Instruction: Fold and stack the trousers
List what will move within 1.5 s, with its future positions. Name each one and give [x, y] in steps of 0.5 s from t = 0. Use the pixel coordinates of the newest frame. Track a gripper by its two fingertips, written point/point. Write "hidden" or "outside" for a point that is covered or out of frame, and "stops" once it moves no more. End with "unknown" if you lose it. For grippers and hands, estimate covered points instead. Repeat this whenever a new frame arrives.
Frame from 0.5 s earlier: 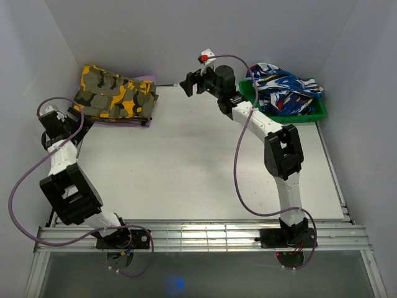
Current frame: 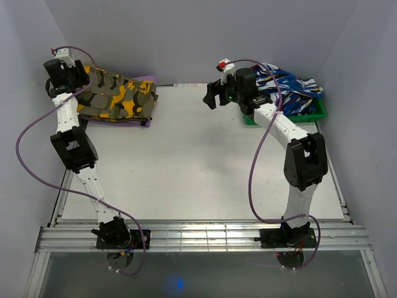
orange camouflage trousers: [115, 97] [118, 98] [125, 100] [125, 100]
folded purple trousers: [117, 102] [118, 102] [125, 102] [125, 102]
robot's left gripper: [75, 79]/[87, 76] [86, 99]/[97, 97] [97, 100]/[110, 94] [69, 76]/[88, 73]
robot's right gripper: [203, 99]/[218, 91] [209, 102]/[224, 94] [212, 102]/[227, 94] [225, 97]/[242, 88]

